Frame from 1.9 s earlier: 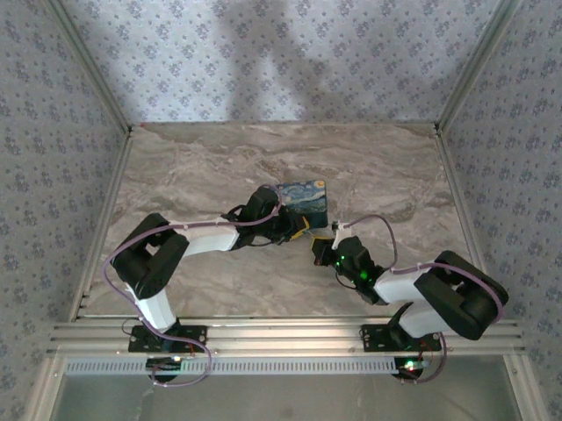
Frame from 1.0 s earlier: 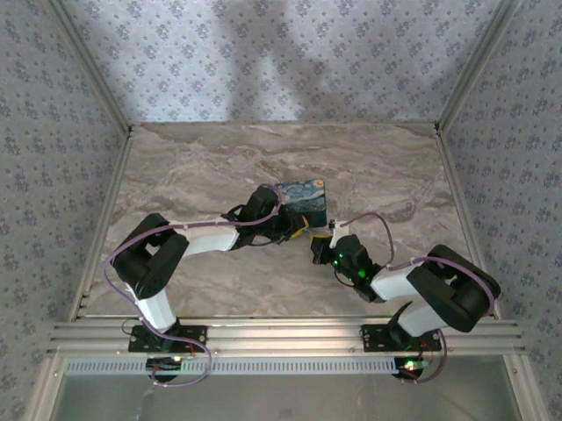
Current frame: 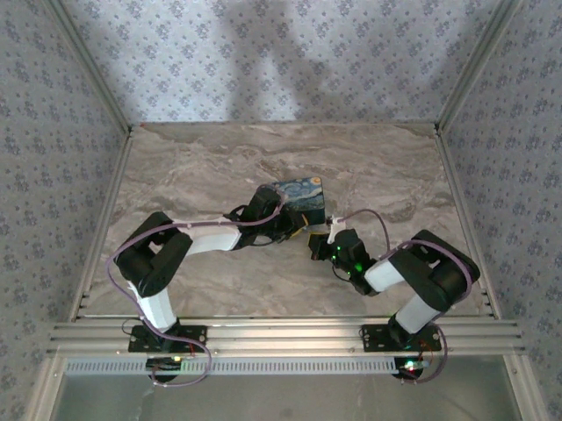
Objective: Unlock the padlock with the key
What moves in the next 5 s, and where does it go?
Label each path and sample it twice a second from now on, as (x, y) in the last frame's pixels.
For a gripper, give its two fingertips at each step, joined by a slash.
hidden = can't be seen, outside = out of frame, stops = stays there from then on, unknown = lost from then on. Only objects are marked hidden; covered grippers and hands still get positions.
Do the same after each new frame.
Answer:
small blue padlock: (305, 227) (306, 227) (304, 226) (303, 227) (303, 227) (301, 228) (297, 230) (294, 230) (287, 229) stops
small silver key: (310, 232) (311, 231) (309, 232) (309, 232) (308, 233) (307, 234) (307, 234) (309, 231) (321, 209) (309, 201) hidden
robot's left gripper: (303, 228)/(306, 225) (304, 227)/(307, 225) (302, 226)/(305, 224) (301, 227)/(304, 225) (301, 228)/(304, 226) (299, 228)/(302, 226) (296, 230)/(299, 227) (289, 232)/(293, 230) (278, 221)/(291, 216) (298, 204)/(308, 202) (304, 202)/(309, 202)
robot's right gripper: (309, 235)/(310, 235) (310, 233)/(311, 233) (309, 235)/(310, 235) (308, 235)/(309, 235) (308, 236)/(308, 236) (309, 234)/(310, 234) (305, 237)/(306, 237) (311, 235)/(311, 235) (324, 211)/(324, 211) (315, 202)/(315, 202) (308, 207)/(308, 207)

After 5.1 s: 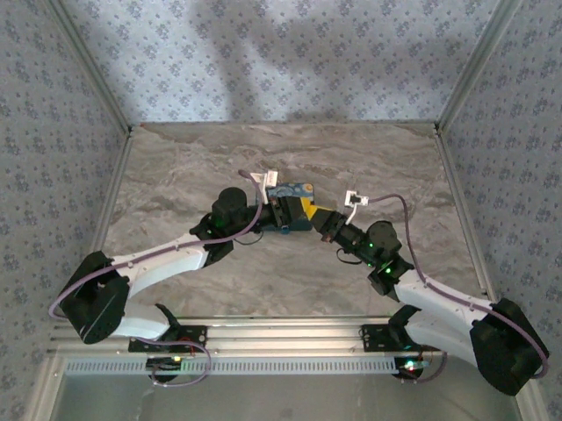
small silver key: hidden hidden (315, 218) (299, 228) hidden hidden hidden (298, 225) (300, 216) hidden hidden
robot's left gripper: (304, 202)/(308, 201) (303, 200)/(306, 200) (299, 204)/(299, 204) (300, 216)/(300, 216) (301, 218)/(301, 218) (301, 218)/(301, 218) (301, 219)/(301, 219) (300, 219)/(300, 219) (279, 200)/(287, 202) (265, 232)/(277, 233) (260, 221)/(273, 219)
robot's right gripper: (307, 208)/(308, 208) (306, 210)/(306, 210) (316, 214)/(322, 213) (301, 231)/(305, 224) (297, 228)/(300, 225) (298, 227)/(299, 225) (298, 227)/(299, 226) (299, 228)/(299, 227) (306, 223)/(307, 223) (302, 198)/(302, 198) (302, 203)/(302, 203)

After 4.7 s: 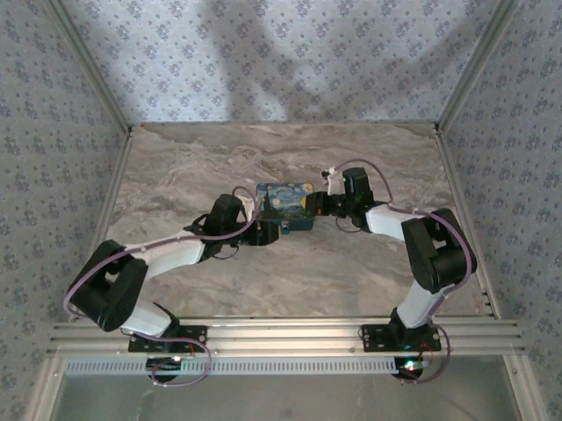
small silver key: hidden hidden hidden hidden hidden hidden hidden (304, 243) (299, 240) (295, 237) (295, 236)
robot's left gripper: (265, 232)/(279, 232) (261, 215)/(274, 212) (263, 223)/(277, 224) (266, 224)/(278, 227) (269, 221)/(278, 223) (273, 220)/(279, 221) (276, 223)/(281, 224) (282, 226)/(286, 225) (285, 229)/(289, 227) stops
robot's right gripper: (303, 202)/(303, 202) (298, 205)/(298, 205) (293, 206)/(293, 206) (292, 206)/(292, 206) (291, 206)/(292, 206) (291, 206)/(292, 206) (301, 208)/(301, 208) (305, 254)/(305, 254) (297, 248)/(298, 248) (295, 241)/(295, 241) (295, 239)/(295, 239)

